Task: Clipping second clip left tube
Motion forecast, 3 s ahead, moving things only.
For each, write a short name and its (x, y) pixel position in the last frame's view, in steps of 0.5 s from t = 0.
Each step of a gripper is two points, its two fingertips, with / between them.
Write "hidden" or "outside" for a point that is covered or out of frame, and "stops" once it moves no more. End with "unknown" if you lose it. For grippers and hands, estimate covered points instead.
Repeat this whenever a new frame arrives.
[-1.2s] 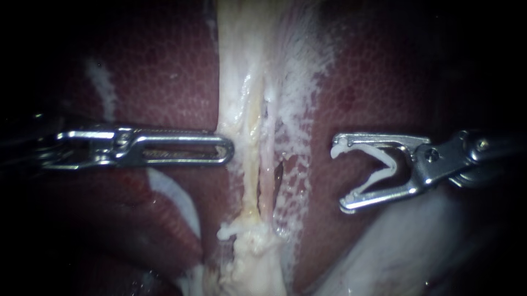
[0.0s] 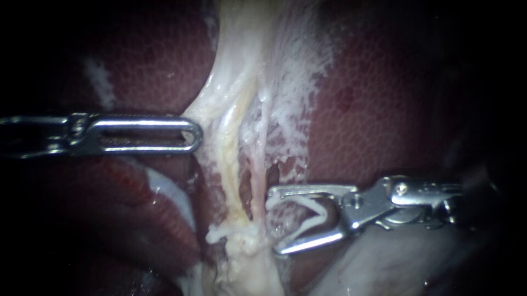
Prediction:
white surgical clip: (296, 218) (274, 213) (251, 224) (239, 229) (230, 230) (226, 225) (230, 218)
left gripper: (202, 136)/(198, 138) (201, 141)/(197, 144) (202, 144)/(198, 147) (204, 146)/(200, 149) stops
right gripper: (268, 191)/(275, 251) (248, 186)/(253, 245) (227, 199)/(230, 257) (214, 207)/(217, 260) (204, 211)/(207, 260) (199, 215)/(200, 247) (200, 218)/(199, 228)

